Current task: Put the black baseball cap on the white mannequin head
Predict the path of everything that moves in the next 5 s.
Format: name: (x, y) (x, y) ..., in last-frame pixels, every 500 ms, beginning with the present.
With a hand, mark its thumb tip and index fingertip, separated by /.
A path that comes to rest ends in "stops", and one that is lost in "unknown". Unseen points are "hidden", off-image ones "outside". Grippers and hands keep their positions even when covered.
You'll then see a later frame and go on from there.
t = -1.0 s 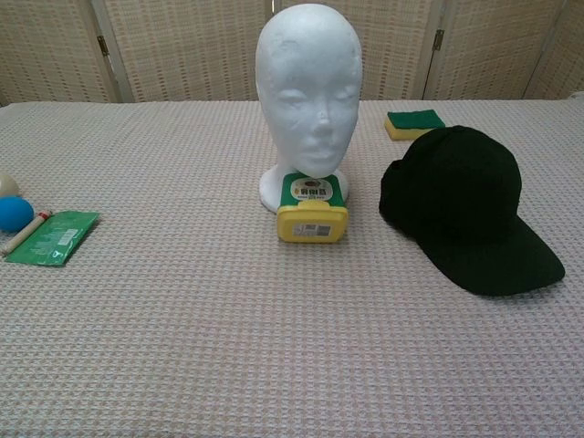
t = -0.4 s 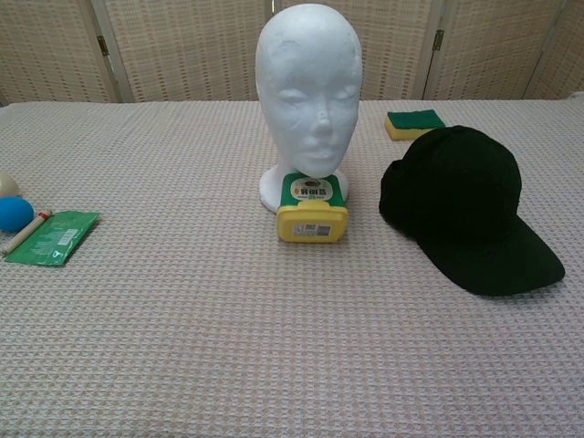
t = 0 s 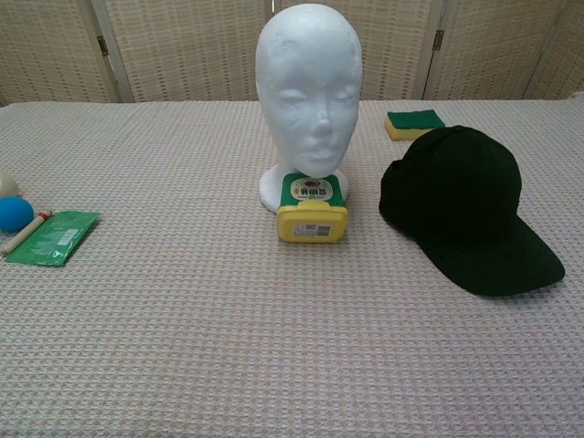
black baseball cap: (465, 210) (465, 210) (465, 210) (465, 210) (465, 210) (464, 210) (458, 199) (489, 144) (501, 68) (475, 11) hidden
right robot hand: outside (582, 306)/(580, 219) (582, 315)/(547, 228) (569, 307)/(522, 222) (550, 297)/(515, 218) (534, 284)/(512, 229) (525, 261)/(518, 235) (572, 190)/(570, 158) outside outside outside

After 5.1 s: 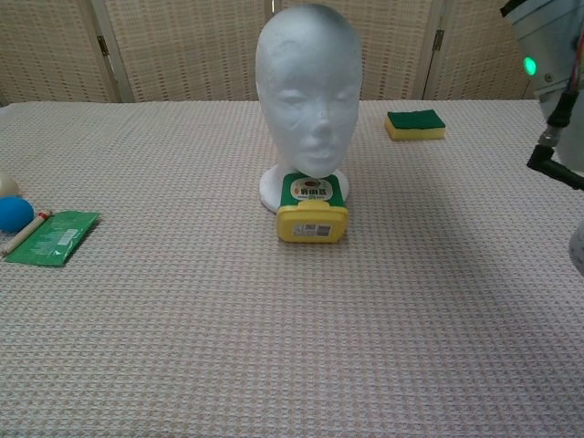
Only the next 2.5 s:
black baseball cap: hidden (298, 1) (307, 9) (316, 38) (319, 70) (319, 70)
right robot hand: outside (353, 3)/(339, 0) (363, 22)/(344, 5) (378, 67)/(344, 18) (450, 117)/(399, 2) (543, 139)/(505, 1)

